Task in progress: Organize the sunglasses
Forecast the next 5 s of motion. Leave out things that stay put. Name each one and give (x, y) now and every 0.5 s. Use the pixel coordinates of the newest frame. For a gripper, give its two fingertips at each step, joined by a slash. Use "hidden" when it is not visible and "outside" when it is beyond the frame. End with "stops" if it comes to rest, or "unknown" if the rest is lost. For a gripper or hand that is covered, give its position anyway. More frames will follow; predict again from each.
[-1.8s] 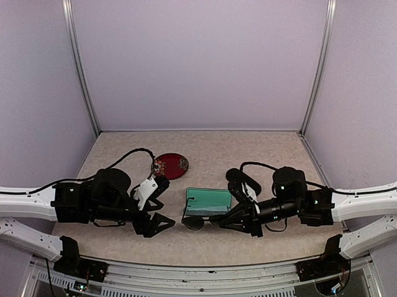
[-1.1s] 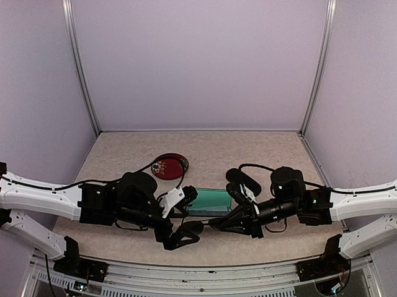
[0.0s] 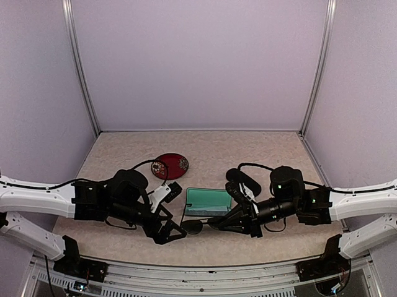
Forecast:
dark aviator sunglasses: (204, 223) (204, 223) (203, 225) (203, 229) (202, 229) (202, 227) (198, 224) (192, 217) (193, 208) (201, 208) (207, 216)
grey glasses case with green lining: (208, 202) (208, 202) (208, 202) (208, 202) (208, 202) (208, 203) (209, 203) (209, 203) (209, 206) (208, 210) (208, 211)
robot's left gripper: (172, 218)/(185, 235) (194, 222)/(203, 241) (204, 226)/(209, 243) (204, 227)/(207, 238) (204, 229)/(205, 234) (204, 228)/(205, 231) (197, 227)/(198, 230) (192, 219)/(193, 221) (189, 208)/(191, 210) (204, 206)/(205, 208) (205, 218)/(206, 221)
robot's right gripper: (219, 227)/(219, 224) (218, 227)/(218, 224) (218, 228)/(218, 225) (217, 230)/(217, 228) (217, 232)/(217, 229) (217, 232)/(217, 224) (227, 220)/(230, 208) (231, 204)/(241, 200) (228, 210)/(236, 209) (230, 217)/(236, 215) (231, 216)/(236, 215)

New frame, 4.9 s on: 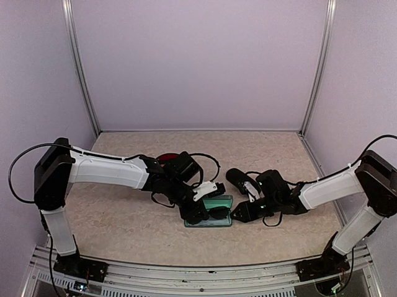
robot's left gripper: (206, 216)/(207, 219) (206, 218)/(208, 221) (206, 216)/(208, 224) (206, 214)/(210, 225) (208, 211)/(212, 225) (195, 209)/(201, 225) (186, 208)/(193, 224) (184, 203)/(193, 219) (184, 207)/(193, 223) (186, 212)/(195, 228) (185, 210)/(194, 226)
robot's right gripper: (230, 216)/(236, 215) (231, 218)/(237, 216) (232, 219)/(237, 217) (230, 220)/(235, 219) (230, 221)/(235, 219) (230, 221)/(235, 220) (230, 222)/(234, 221) (229, 223)/(233, 221) stops

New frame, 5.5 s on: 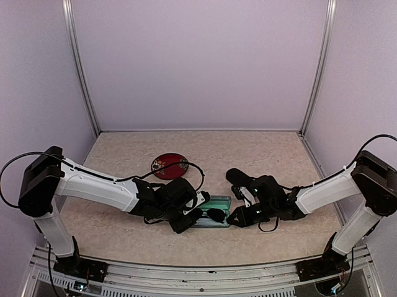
grey glasses case with green lining: (207, 212) (206, 212) (206, 213) (205, 214) (204, 215) (203, 217) (204, 221) (205, 223) (205, 225) (204, 228) (204, 228)
robot's left gripper: (183, 208)/(192, 224) (184, 212)/(193, 229) (171, 201)/(184, 218) (170, 173)/(188, 183) (188, 187)/(200, 193) (200, 199)/(206, 202) (206, 206)/(210, 208) (211, 220)/(214, 223) (208, 221)/(217, 229) (204, 222)/(213, 230) (196, 221)/(211, 235)

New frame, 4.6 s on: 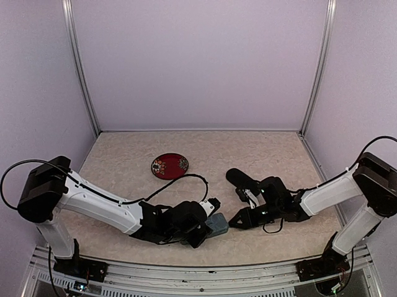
grey glasses case with green lining: (204, 228) (204, 228) (202, 225) (196, 214) (188, 203) (185, 200) stops
robot's left gripper: (202, 223)/(211, 232) (194, 220)/(210, 236) (187, 216)/(205, 235) (180, 209)/(197, 227) (171, 194)/(188, 211) (144, 166)/(167, 177) (105, 155)/(129, 152) (95, 152)/(119, 148) (93, 153)/(116, 148) (94, 154)/(118, 150) (94, 155)/(119, 151)
robot's right gripper: (229, 224)/(233, 223) (233, 223)/(238, 222) (240, 219)/(252, 215) (241, 222)/(255, 218) (241, 220)/(255, 217) (251, 189)/(274, 183) (270, 166)/(294, 163) (278, 156)/(303, 153) stops

